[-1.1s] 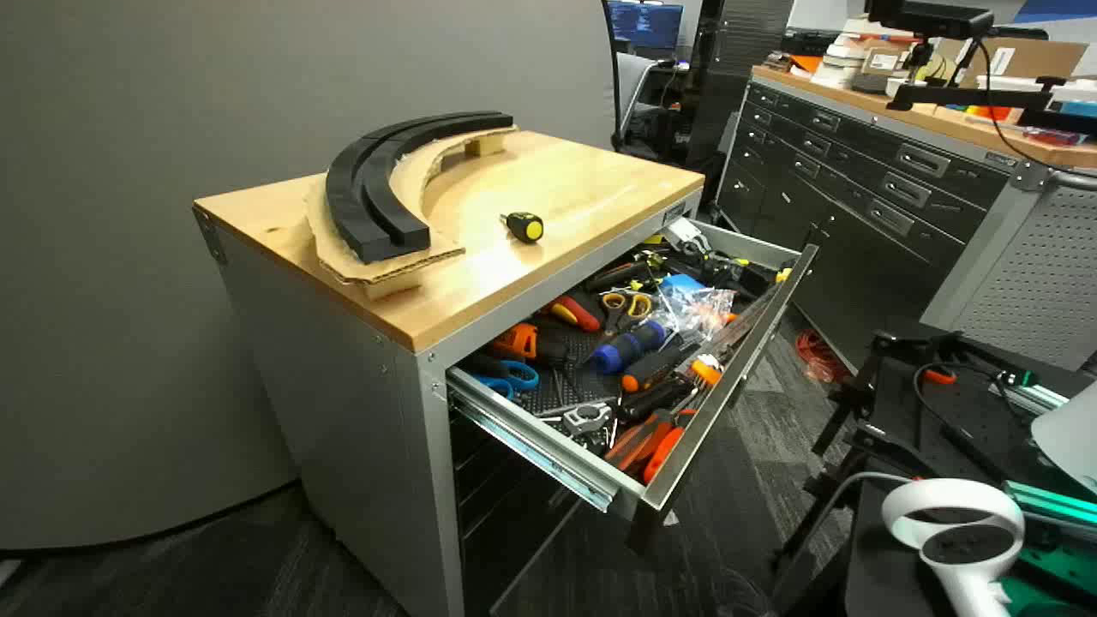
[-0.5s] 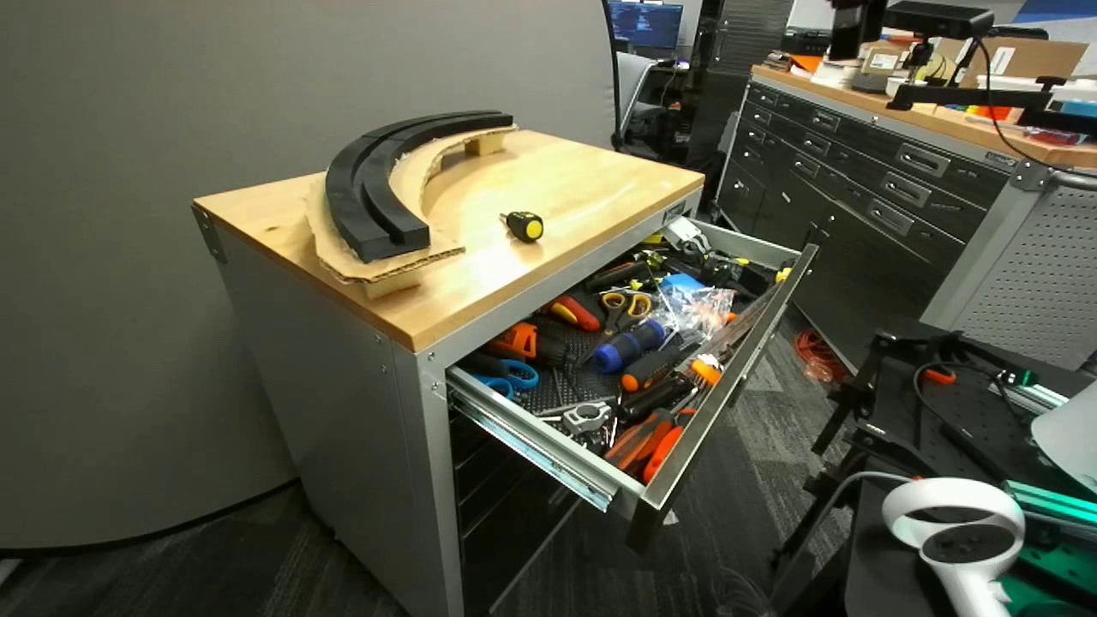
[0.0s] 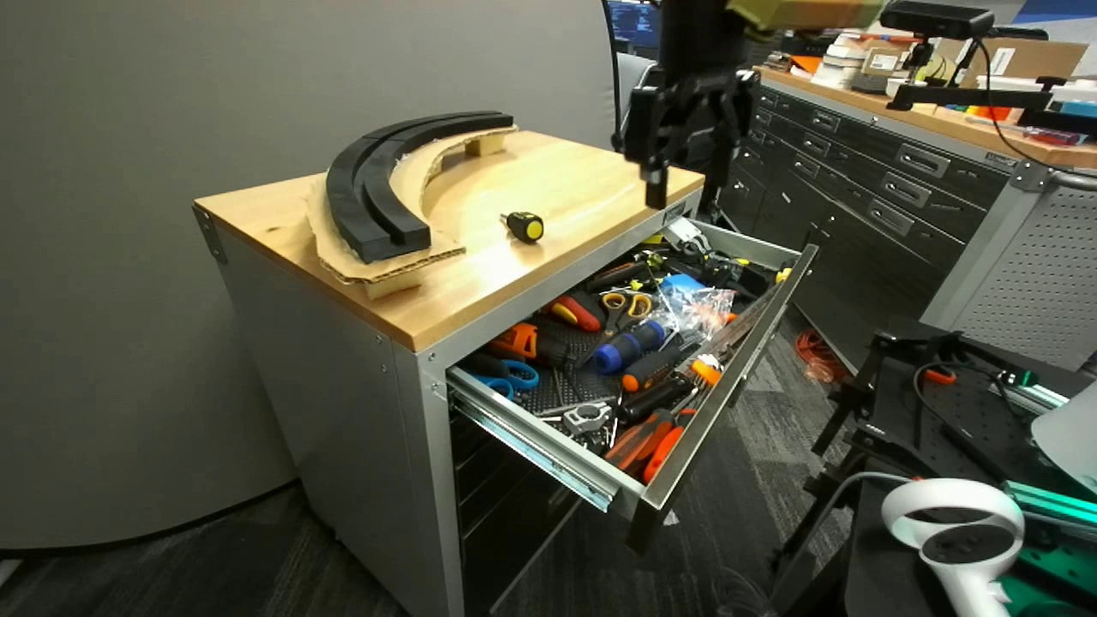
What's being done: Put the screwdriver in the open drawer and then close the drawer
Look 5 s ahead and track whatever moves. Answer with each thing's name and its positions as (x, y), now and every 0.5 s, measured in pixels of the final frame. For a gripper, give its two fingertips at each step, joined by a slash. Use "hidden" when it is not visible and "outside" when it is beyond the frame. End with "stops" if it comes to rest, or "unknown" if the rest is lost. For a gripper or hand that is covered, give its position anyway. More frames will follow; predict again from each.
black and yellow stubby screwdriver: (523, 226) (523, 226) (523, 226) (528, 226) (533, 225) (560, 226) (608, 257) (614, 302) (610, 299) (606, 296) (602, 295)
gripper: (713, 186)/(657, 207) (598, 237)/(531, 247) (560, 222)/(496, 232) (545, 219)/(498, 229) (542, 223)/(520, 228) (569, 224)/(548, 230) (648, 238)/(624, 248) (715, 252)/(667, 277) (814, 277)/(781, 305) (836, 312)/(805, 339) (779, 332)/(768, 341)

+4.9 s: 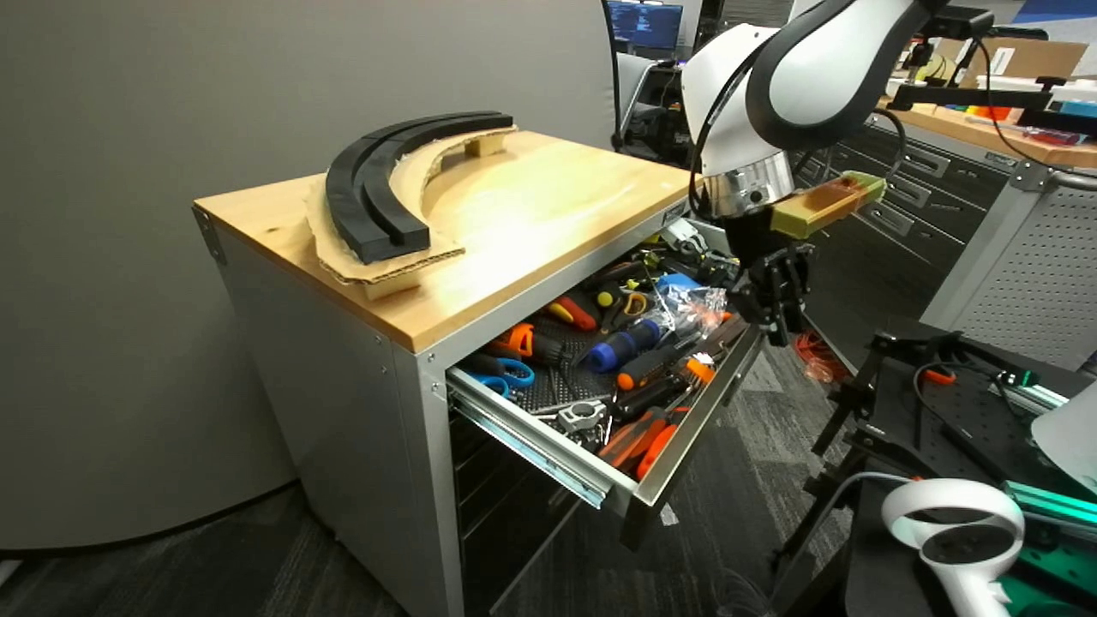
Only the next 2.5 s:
metal tool drawer with black front: (626, 358) (588, 346) (564, 338) (551, 333) stops
gripper: (796, 331)/(778, 344) (716, 323)/(715, 323) (646, 312)/(646, 313) (612, 305)/(611, 306) (606, 312)/(605, 313) (639, 282)/(615, 294)

